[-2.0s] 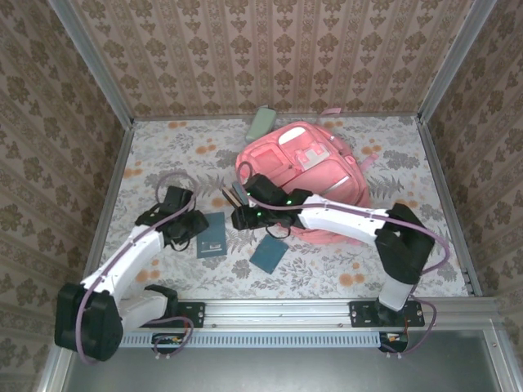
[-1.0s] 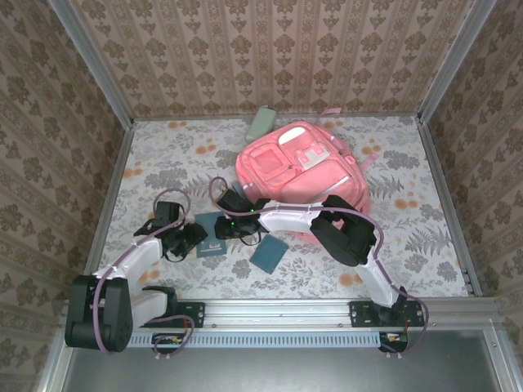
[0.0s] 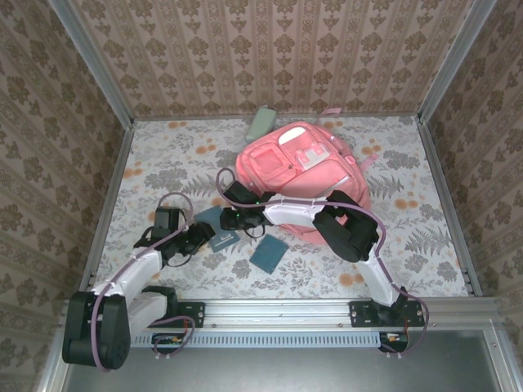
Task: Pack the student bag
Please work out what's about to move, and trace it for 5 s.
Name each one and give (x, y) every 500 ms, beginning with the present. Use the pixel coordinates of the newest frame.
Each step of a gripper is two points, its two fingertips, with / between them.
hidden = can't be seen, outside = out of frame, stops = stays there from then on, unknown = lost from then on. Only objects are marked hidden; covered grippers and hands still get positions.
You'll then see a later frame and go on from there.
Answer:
robot's left gripper: (206, 240)/(214, 233) (201, 238)/(209, 232) (197, 244)/(206, 237) (200, 243)/(206, 238) (200, 242)/(205, 237) (197, 243)/(206, 235) (196, 239)/(205, 231) (199, 238)/(207, 230) (195, 207)/(204, 200) (200, 208)/(208, 202) (198, 231)/(205, 225)
robot's right gripper: (224, 225)/(231, 225) (222, 228)/(230, 227) (221, 229)/(230, 229) (218, 229)/(225, 230) (220, 226)/(223, 227) (220, 224)/(220, 224) (215, 223)/(215, 223) (234, 231)/(244, 231) (239, 237)/(249, 238) (229, 240)/(238, 241) (235, 235)/(245, 235)

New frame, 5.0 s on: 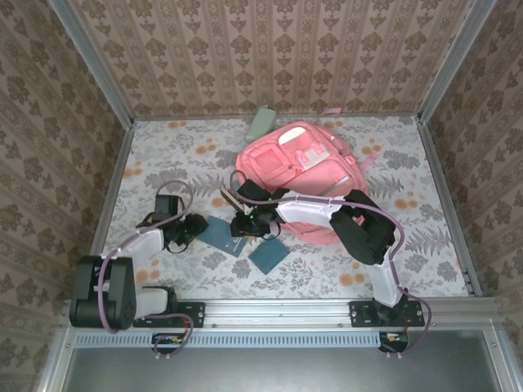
blue book with white lettering: (222, 236) (226, 237) (229, 234) (232, 232) (234, 230) (234, 229) (232, 229) (224, 220) (233, 189) (232, 182) (239, 181)
robot's left gripper: (198, 232)/(205, 226) (196, 245)/(205, 237) (199, 244)/(207, 237) (207, 238)/(214, 231) (209, 231)/(216, 225) (217, 233)/(224, 227) (225, 231)/(230, 228) (217, 224)/(220, 223) (225, 194)/(227, 193) (226, 187)/(228, 186) (230, 187)/(232, 185)
robot's right gripper: (235, 235)/(245, 235) (242, 236)/(252, 237) (241, 239)/(250, 240) (245, 236)/(254, 237) (247, 235)/(256, 236) (252, 233)/(260, 235) (240, 234)/(248, 235) (238, 224)/(249, 225) (250, 183)/(259, 190) (250, 176)/(257, 185) (260, 177)/(269, 187)

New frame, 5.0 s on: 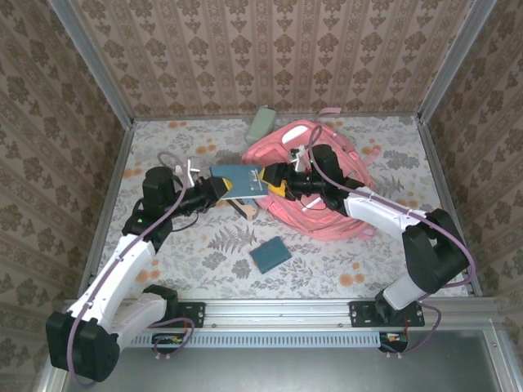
blue book with white lettering: (239, 181) (244, 176) (247, 174) (275, 177) (352, 184) (388, 213) (389, 213) (379, 207) (356, 191) (339, 176) hidden
robot's left gripper: (230, 187)/(232, 185) (234, 183)/(235, 181) (236, 181)/(237, 179) (237, 181)/(243, 174) (278, 184)/(290, 183) (323, 204)/(333, 212) (331, 204)/(336, 211) (326, 177)/(326, 177) (318, 151)/(318, 151) stops
robot's right gripper: (259, 177)/(269, 186) (255, 174)/(260, 184) (257, 172)/(258, 175) (278, 175)/(279, 176) (363, 187)/(365, 189) (393, 212)/(395, 215) (394, 213)/(396, 216) (388, 210)/(390, 213) (363, 190)/(364, 192) (339, 172)/(340, 174) (323, 148)/(327, 160)

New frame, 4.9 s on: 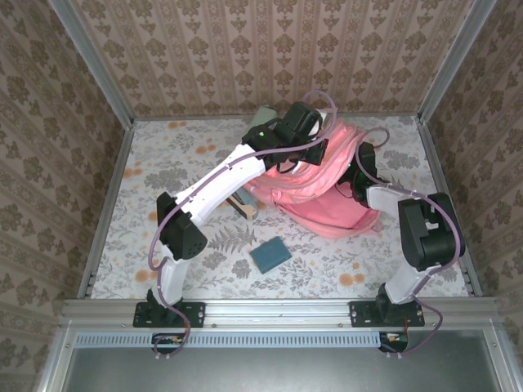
small teal wallet: (270, 255) (270, 255) (270, 255) (270, 255) (270, 255) (268, 256) (265, 260) (262, 263) (261, 265) hidden hidden
robot's left gripper: (321, 151)/(321, 151) (319, 148)/(319, 148) (311, 147)/(311, 147) (304, 143)/(304, 143) (304, 143)/(304, 143) (306, 145)/(306, 145) stops
robot's right gripper: (325, 152)/(327, 160) (332, 155)/(341, 170) (313, 205)/(328, 211) (285, 256)/(302, 251) (271, 269)/(289, 264) (259, 256)/(280, 252) (243, 252)/(266, 244) (251, 269)/(273, 251) (252, 276)/(271, 256) (263, 265)/(279, 251) (312, 208)/(334, 206)

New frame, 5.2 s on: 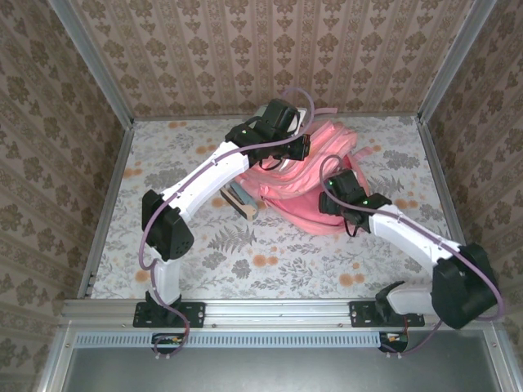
pink backpack: (304, 175) (302, 173) (301, 172) (298, 169) (294, 164) (289, 161) (285, 159) stops
small teal wallet: hidden hidden hidden (336, 185) (333, 184) (327, 181) (323, 178) stops
blue and beige stapler: (239, 200) (239, 200) (239, 200) (239, 200) (239, 200) (238, 200) (237, 200) (243, 208) (253, 219) (257, 216) (289, 202)
robot's left gripper: (306, 148)/(306, 148) (305, 146)/(305, 147) (304, 147)/(304, 147) (296, 137)/(296, 137) (293, 135)/(293, 135) (284, 129)/(284, 129) (280, 127)/(280, 127) stops
robot's right gripper: (325, 201)/(347, 202) (330, 182)/(355, 186) (327, 189)/(349, 193) (283, 226)/(299, 219) (246, 219)/(255, 213) (233, 212)/(240, 206) (233, 205)/(238, 202) (241, 213)/(243, 212) (251, 228)/(255, 225) (257, 224)/(257, 224) (286, 207)/(286, 207)

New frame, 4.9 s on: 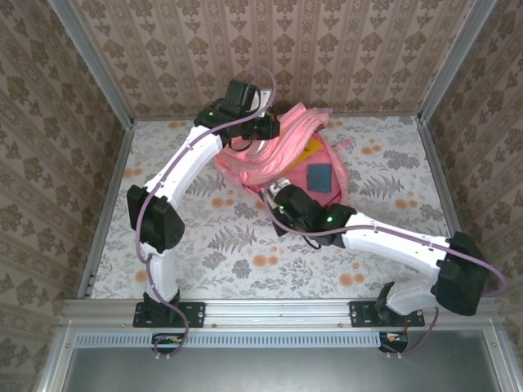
pink backpack: (282, 162) (282, 163) (282, 164) (282, 166) (283, 168) (284, 173) (286, 178) (288, 184) (304, 184) (302, 179) (299, 177)
small teal wallet: (320, 177) (319, 178) (318, 179) (318, 179) (317, 180) (318, 186) (320, 194) (322, 201) (323, 209) (316, 205) hidden
blue and beige stapler: (279, 206) (298, 194) (295, 193) (291, 196) (288, 199) (287, 204) (288, 211) (288, 217) (287, 210) (281, 207) hidden
robot's left gripper: (278, 130)/(278, 130) (277, 131)/(277, 131) (277, 132)/(277, 132) (277, 132)/(277, 132) (282, 141)/(282, 141) (265, 153)/(265, 153) (264, 157)/(264, 157) (289, 152)/(289, 152) (299, 155)/(299, 155) (279, 171)/(289, 177) (242, 168)/(256, 168)
robot's right gripper: (276, 211)/(276, 211) (301, 193)/(301, 193) (284, 194)/(284, 193) (282, 200)/(294, 190) (329, 180)/(346, 180) (329, 188)/(341, 191) (319, 190)/(325, 191) (346, 199)/(346, 199) (331, 222)/(341, 225) (334, 194)/(349, 195) (312, 169)/(326, 168)

